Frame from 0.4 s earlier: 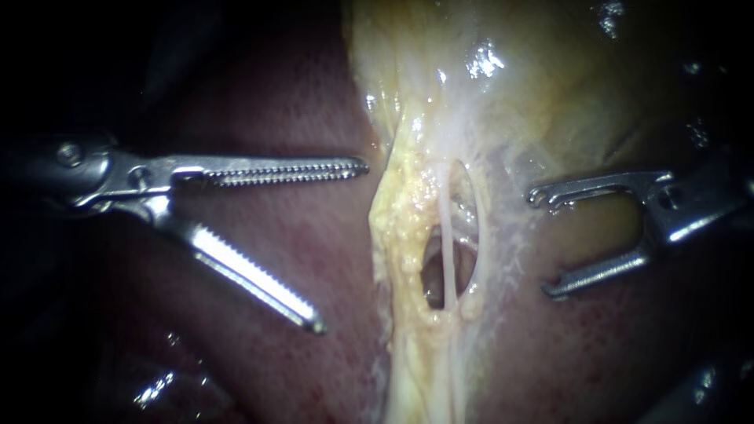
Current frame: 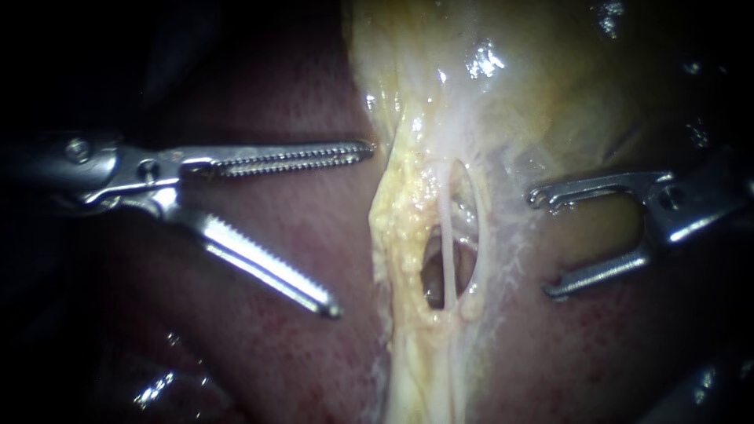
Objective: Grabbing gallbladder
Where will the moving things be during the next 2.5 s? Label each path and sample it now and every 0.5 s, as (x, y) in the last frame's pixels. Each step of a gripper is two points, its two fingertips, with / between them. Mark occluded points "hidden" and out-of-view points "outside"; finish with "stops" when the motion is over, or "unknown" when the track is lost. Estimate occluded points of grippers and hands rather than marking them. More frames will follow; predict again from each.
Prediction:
left gripper: (373, 148)/(339, 313) (387, 122)/(396, 263) (421, 121)/(443, 226) (443, 143)/(451, 170) (442, 148)/(445, 157) (438, 148)/(441, 157)

